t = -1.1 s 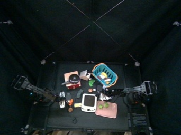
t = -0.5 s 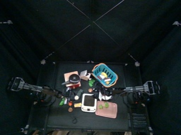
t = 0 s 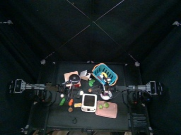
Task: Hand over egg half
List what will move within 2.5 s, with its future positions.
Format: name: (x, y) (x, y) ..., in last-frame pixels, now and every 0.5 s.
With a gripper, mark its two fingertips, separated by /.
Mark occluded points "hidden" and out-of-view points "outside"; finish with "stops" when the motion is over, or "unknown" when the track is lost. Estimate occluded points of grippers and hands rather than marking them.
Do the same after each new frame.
white egg half: (81, 93) (85, 91) (87, 91) stops
left gripper: (81, 95)/(81, 91) (85, 92)/(85, 89) (87, 93)/(87, 89) stops

